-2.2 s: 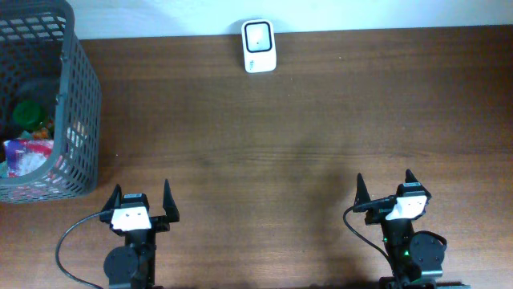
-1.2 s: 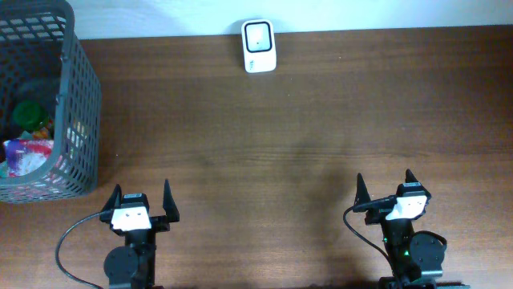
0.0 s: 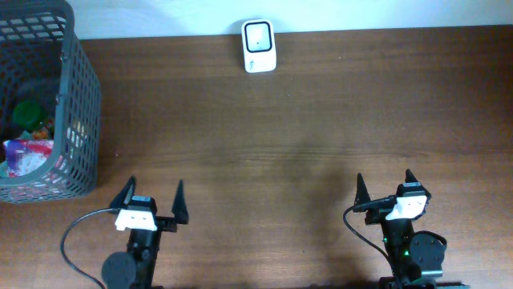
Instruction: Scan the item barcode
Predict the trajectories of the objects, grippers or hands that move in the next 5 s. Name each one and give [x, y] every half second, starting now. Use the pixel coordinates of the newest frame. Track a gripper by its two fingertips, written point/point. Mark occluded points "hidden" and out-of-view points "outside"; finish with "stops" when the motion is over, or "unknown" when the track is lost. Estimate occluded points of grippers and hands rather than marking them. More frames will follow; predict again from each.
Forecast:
red and purple packet: [34, 161] [34, 161] [34, 161] [34, 161] [34, 161] [33, 158] [51, 136] [162, 78] [228, 98] [243, 128] [243, 128]
robot's left gripper: [135, 176]/[179, 180] [72, 164]/[144, 171] [23, 5]/[75, 6] outside/[2, 76] [11, 161]/[37, 127] [23, 172]/[47, 141] [1, 104]/[2, 103] outside [250, 110]/[252, 110] [220, 61]/[260, 61] outside

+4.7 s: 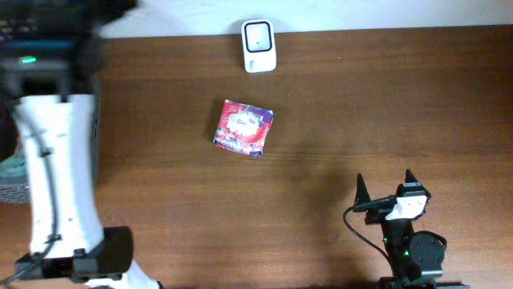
white tube with gold cap: hidden hidden hidden hidden [5, 88] [143, 65] [200, 108] [215, 124] stops
robot's left gripper: [80, 3]/outside outside/[35, 92] [48, 153]/[82, 152] [58, 152]/[66, 152] outside [153, 43]/[155, 42] [197, 109]/[198, 109] [217, 110]/[224, 111] outside/[30, 14] [34, 139]/[59, 126] [63, 152]/[81, 143]

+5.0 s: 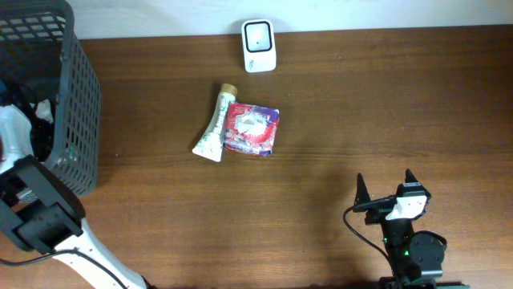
small teal tissue pack: hidden hidden [85, 14] [148, 71] [199, 117] stops
mint green soft pouch: hidden [23, 158] [23, 158] [23, 158] [23, 158] [23, 158] [23, 158] [23, 158] [23, 158] [21, 116] [50, 33]
small orange pack: hidden [35, 140] [35, 140] [35, 140] [35, 140] [35, 140] [35, 140] [35, 140] [35, 140] [34, 148] [37, 156]
robot's left gripper: [63, 152]/[81, 143] [69, 129]/[69, 129] [72, 13]/[72, 13] [180, 86]/[180, 86] [193, 112]/[209, 112] [48, 24]/[94, 7] outside/[15, 109] [21, 169]/[32, 139] [29, 173]/[32, 163] outside [84, 8]/[84, 8]

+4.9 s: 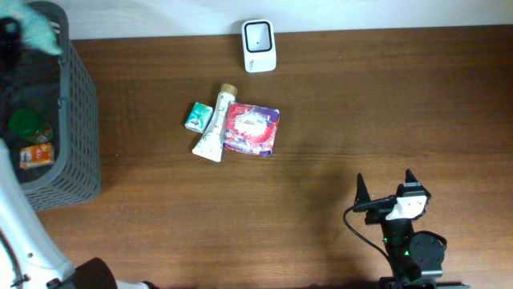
mint green soft pouch: [30, 27] [126, 59] [222, 92] [298, 119] stops
small orange pack: [37, 156] [37, 156] [37, 156] hidden [37, 156] [37, 156] [16, 136] [59, 103] [175, 76] [171, 112] [171, 120]
robot's left gripper: [21, 26]/[21, 26] [293, 83]/[293, 83] [283, 102]/[307, 107] [78, 12]/outside outside/[14, 109] [36, 170]/[40, 145] [47, 165]/[47, 165] [20, 66]/[20, 66] [172, 90]/[172, 90] [145, 95]/[181, 94] outside/[9, 31]

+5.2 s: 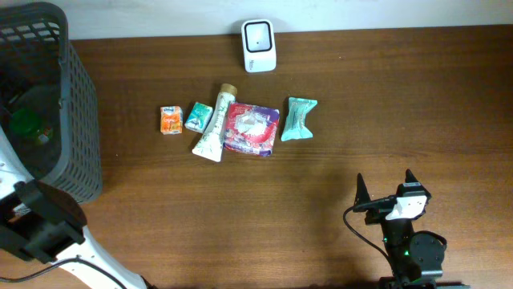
jar with green lid: [30, 127] [30, 127] [30, 127] [14, 113] [25, 45] [102, 31] [211, 77] [321, 123] stops
robot's left gripper: outside/[21, 87] [5, 139]/[29, 107] [21, 143]/[43, 114] [19, 140]/[36, 120] outside [228, 26]/[255, 19] [314, 103]/[338, 108] [311, 111]/[345, 121] [204, 68]/[247, 64] [151, 84]/[192, 72] [151, 84]/[192, 73]
robot's right gripper: [361, 175]/[403, 171] [361, 175]/[403, 171] [361, 175]/[403, 171] [361, 175]/[403, 171] [361, 175]/[403, 171] [361, 175]/[403, 171] [361, 175]/[403, 171] [361, 175]/[403, 171] [361, 175]/[403, 171] [338, 192]/[371, 164] [337, 110]/[373, 100]

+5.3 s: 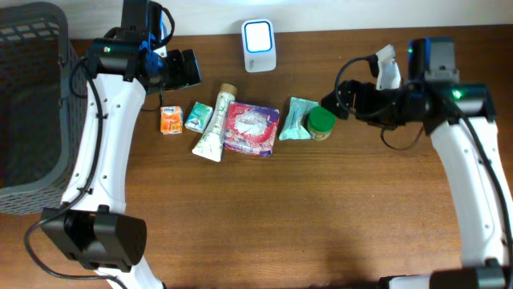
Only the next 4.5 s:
jar with green lid: [321, 123] [321, 123] [321, 123] [321, 123] [321, 125] [283, 79] hidden hidden [256, 22] hidden
robot's left gripper: [151, 84]/[192, 72] [112, 96]/[151, 75] stops
robot's right gripper: [322, 102]/[353, 112] [326, 88]/[355, 111] [310, 105]/[337, 128] [310, 115]/[334, 131] [311, 118]/[330, 130] [280, 67]/[292, 84] [277, 45]/[280, 68] [263, 57]/[279, 68] [250, 18]/[270, 19] [280, 18]/[299, 19]

